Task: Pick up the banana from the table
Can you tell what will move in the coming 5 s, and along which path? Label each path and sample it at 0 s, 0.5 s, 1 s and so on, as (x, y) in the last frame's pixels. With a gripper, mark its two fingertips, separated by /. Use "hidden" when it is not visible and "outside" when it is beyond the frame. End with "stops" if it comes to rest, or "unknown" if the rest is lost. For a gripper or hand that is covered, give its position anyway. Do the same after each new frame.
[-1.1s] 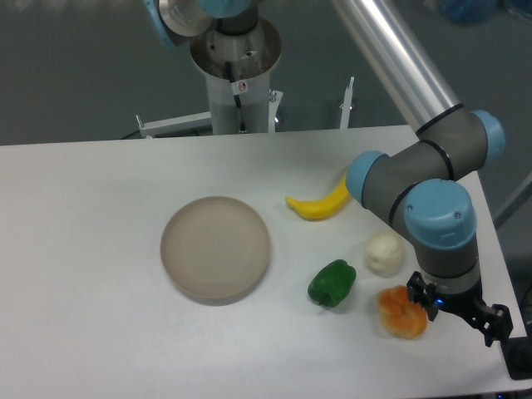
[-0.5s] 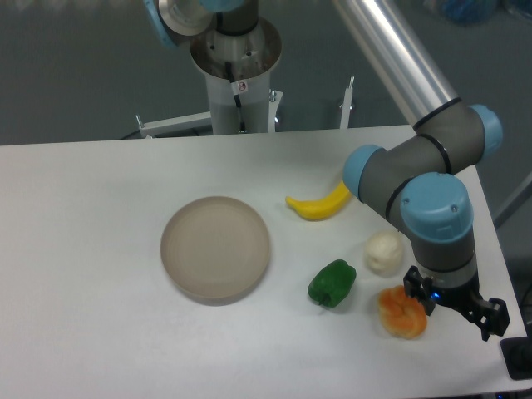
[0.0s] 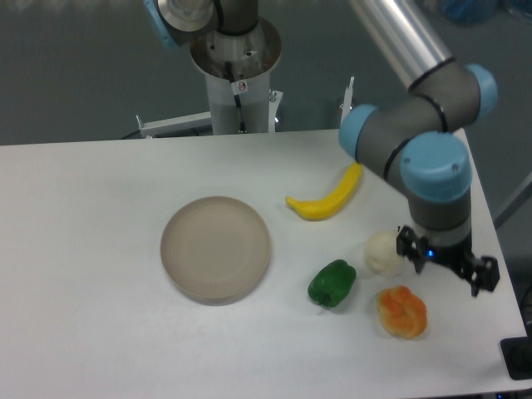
yellow banana: (330, 200) (330, 200) (330, 200) (330, 200) (330, 200) (330, 200) (330, 200) (329, 200) (335, 202) (358, 215) (387, 233)
gripper: (475, 292)/(423, 271) (440, 225)/(393, 204) (401, 185)/(363, 162) (374, 185)/(337, 166) (362, 184)/(328, 164) (364, 189)/(329, 170) (358, 192)/(325, 172) (351, 192)/(336, 183) (357, 193)/(344, 186) (392, 203)/(378, 196) (422, 222)/(406, 215)

